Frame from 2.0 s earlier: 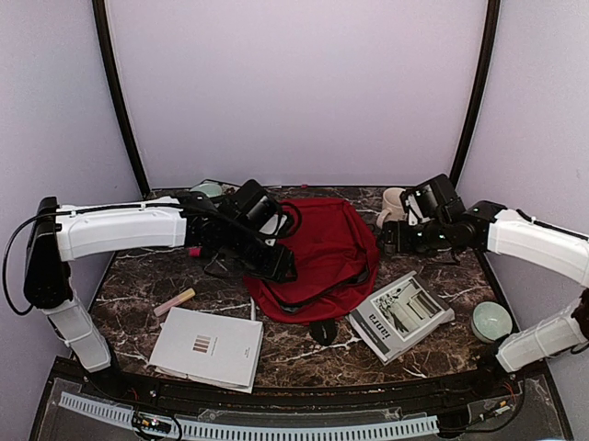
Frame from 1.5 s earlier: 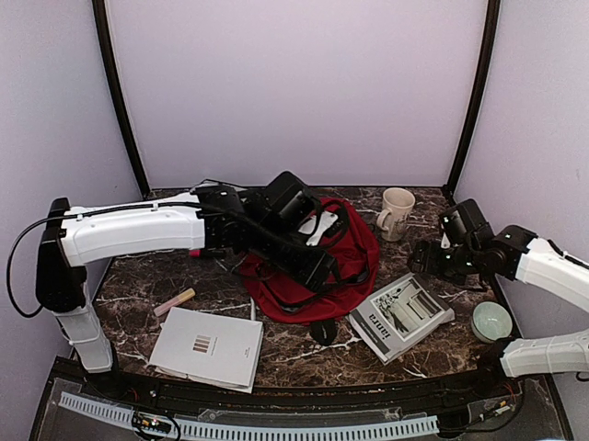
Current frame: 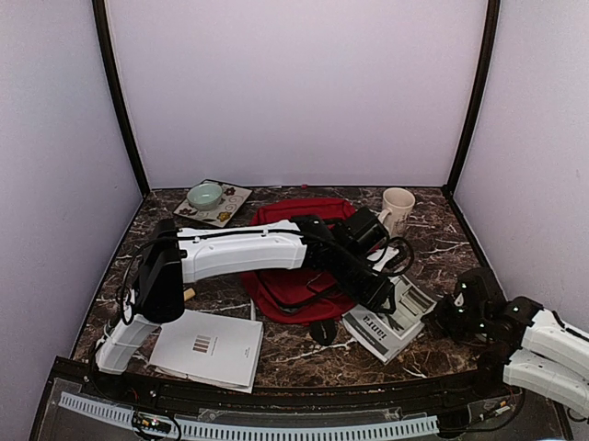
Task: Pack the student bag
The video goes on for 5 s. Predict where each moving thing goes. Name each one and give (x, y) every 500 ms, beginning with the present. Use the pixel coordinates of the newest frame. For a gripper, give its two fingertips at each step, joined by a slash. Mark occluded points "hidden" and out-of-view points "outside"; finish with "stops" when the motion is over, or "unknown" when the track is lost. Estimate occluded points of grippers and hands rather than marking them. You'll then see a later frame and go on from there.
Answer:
grey ianra book: (390, 315) (402, 293) (409, 263) (397, 236) (363, 242) (337, 260) (329, 260) (313, 231) (299, 172) (318, 152) (329, 141)
robot's left gripper: (380, 306)/(393, 313) (379, 302)/(393, 309) (371, 260)/(388, 269) (323, 218)/(349, 233) (298, 212)/(314, 224) (301, 218)/(311, 226) (307, 230)/(311, 232) (290, 210)/(292, 211) (262, 146)/(264, 146) (276, 129)/(277, 127) (279, 119)/(279, 116)
robot's right gripper: (425, 319)/(425, 319) (432, 301)/(433, 301) (445, 256)/(446, 256) (428, 223)/(429, 223) (398, 221)/(399, 221) (369, 244)/(369, 243) (363, 242)/(363, 241) (362, 229)/(381, 209) (387, 189)/(410, 193) (383, 167)/(391, 181) (381, 155)/(380, 167)

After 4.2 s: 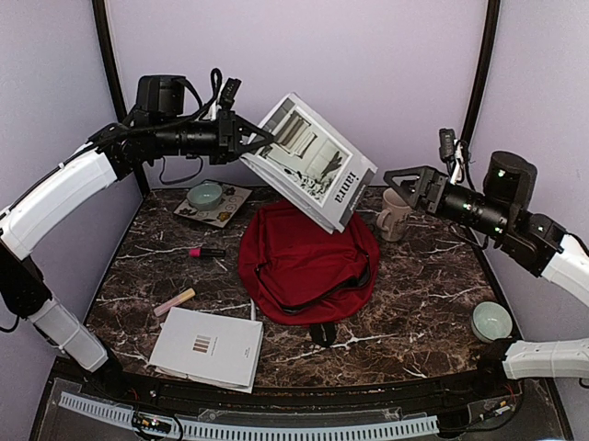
grey ianra book: (309, 163) (324, 144) (331, 141) (354, 148) (383, 157) (397, 178) (407, 200) (411, 206) (415, 213) (418, 217) (401, 237)
robot's left gripper: (270, 141)/(272, 140) (278, 122)/(278, 120) (279, 120)/(279, 117) (273, 152)/(278, 133) (265, 169)/(284, 162) (316, 239)/(334, 253) (316, 286)/(329, 302) (321, 294)/(331, 306) (320, 294)/(320, 294) (318, 274)/(318, 274) (306, 247)/(306, 248)
robot's right gripper: (385, 176)/(401, 184) (381, 159)/(385, 176) (382, 158)/(380, 162) (383, 160)/(383, 161) (415, 165)/(416, 166) (427, 182)/(429, 183) (430, 203)/(432, 204) (434, 207)/(436, 208) (440, 215)/(441, 216) (444, 216)/(445, 218) (434, 231)/(435, 232)

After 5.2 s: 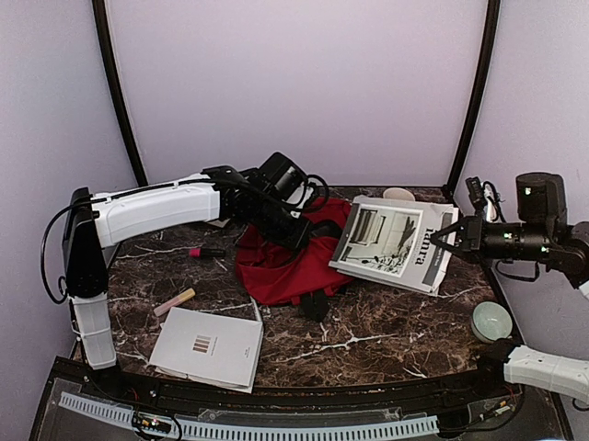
red backpack: (299, 252) (306, 248) (306, 251) (309, 261) (309, 261) (309, 261) (309, 262) (309, 263) (310, 264) (312, 268) (313, 271)
grey ianra book: (395, 244) (375, 286) (381, 293) (394, 305) (396, 304) (390, 296) (381, 292) (368, 287) (353, 280) (349, 266) (331, 265)
robot's left gripper: (305, 243)/(306, 243) (320, 235)/(321, 235) (322, 250)/(322, 250) (319, 261)/(321, 261) (321, 265)/(336, 272) (316, 275)/(327, 285) (321, 272)/(322, 272) (323, 248)/(324, 248) (322, 239)/(323, 240) (325, 233)/(326, 233) (334, 242)/(334, 242)
robot's right gripper: (432, 238)/(433, 239) (412, 274)/(413, 275) (418, 279)/(419, 280) (430, 291)/(431, 292) (431, 290)/(433, 291) (426, 283)/(427, 284) (424, 283)/(426, 283) (410, 275)/(411, 277) (393, 267)/(394, 269) (391, 255)/(391, 257) (359, 262)/(360, 264)

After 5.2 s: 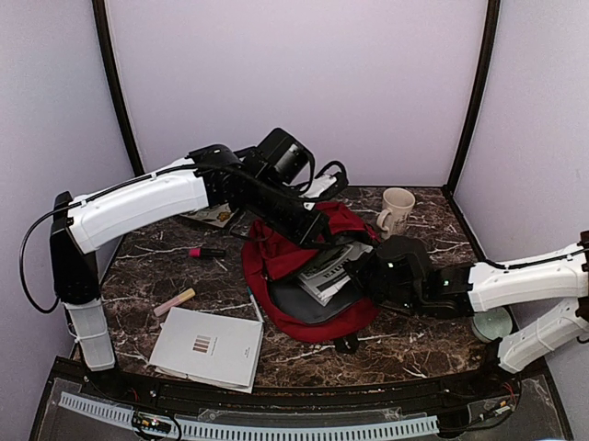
grey ianra book: (322, 266) (311, 257) hidden hidden hidden (308, 258) stops
robot's left gripper: (332, 246)/(332, 246) (320, 239)/(320, 239) (317, 254)/(317, 255) (313, 249)/(314, 249) (298, 247)/(298, 247) (284, 224)/(285, 224) (265, 232)/(287, 237) (221, 216)/(254, 223) (145, 282)/(178, 273) (145, 325)/(170, 304) (166, 332)/(182, 311)
robot's right gripper: (347, 265)/(348, 266) (323, 255)/(324, 256) (310, 246)/(318, 254) (309, 254)/(330, 266) (325, 239)/(348, 250) (347, 244)/(372, 254) (343, 245)/(369, 251) (305, 262)/(334, 258) (283, 289)/(312, 280) (255, 312)/(281, 299) (247, 328)/(266, 315)

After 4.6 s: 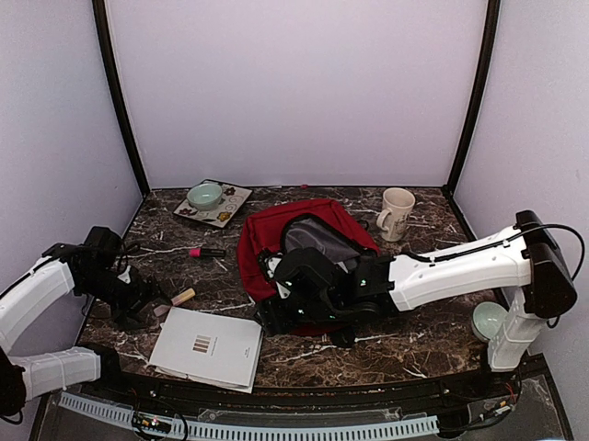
white book with brown stripes: (207, 348) (216, 348) (224, 347) (224, 348) (224, 348) (226, 349) (228, 350) (229, 350) (237, 349) (250, 344) (255, 337)
robot's left gripper: (148, 325)/(172, 303) (169, 331)/(183, 311) (181, 315)/(186, 306) (162, 308)/(182, 292) (164, 345)/(190, 328) (171, 353)/(194, 335) (174, 353)/(196, 334) (178, 360)/(200, 341) (189, 363)/(206, 343) (201, 343)/(208, 322) (209, 333)/(213, 313)
robot's right gripper: (252, 316)/(277, 302) (246, 327)/(264, 315) (240, 330)/(250, 323) (246, 322)/(264, 309) (257, 358)/(288, 341) (250, 342)/(276, 329) (253, 344)/(270, 336) (251, 344)/(265, 337) (251, 349)/(260, 343) (257, 350)/(265, 345) (257, 346)/(264, 341)

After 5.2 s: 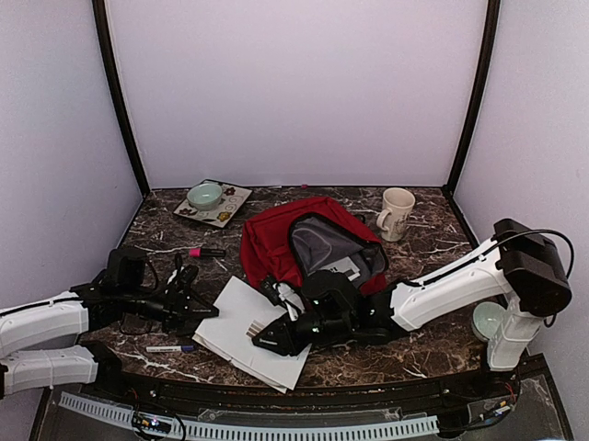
white book with brown stripes: (257, 333) (255, 325) (250, 286) (255, 218) (272, 176) (276, 170) (281, 164) (314, 175) (365, 195) (414, 205) (410, 220)
robot's left gripper: (214, 327)/(218, 313) (217, 309)/(217, 308) (207, 272)/(207, 271) (200, 204)/(200, 203) (213, 164)/(212, 162) (211, 155)/(210, 153) (218, 169)/(210, 155) (218, 188)/(216, 162) (238, 214)/(261, 193) (267, 238)/(295, 235) (292, 245)/(296, 244)
robot's right gripper: (254, 342)/(262, 337) (255, 332)/(264, 327) (263, 294)/(287, 284) (320, 230)/(347, 233) (334, 204)/(349, 217) (333, 182)/(332, 189) (333, 185)/(332, 187) (362, 191)/(363, 193) (409, 210)/(411, 213) (448, 215)/(451, 219) (433, 229)/(436, 232)

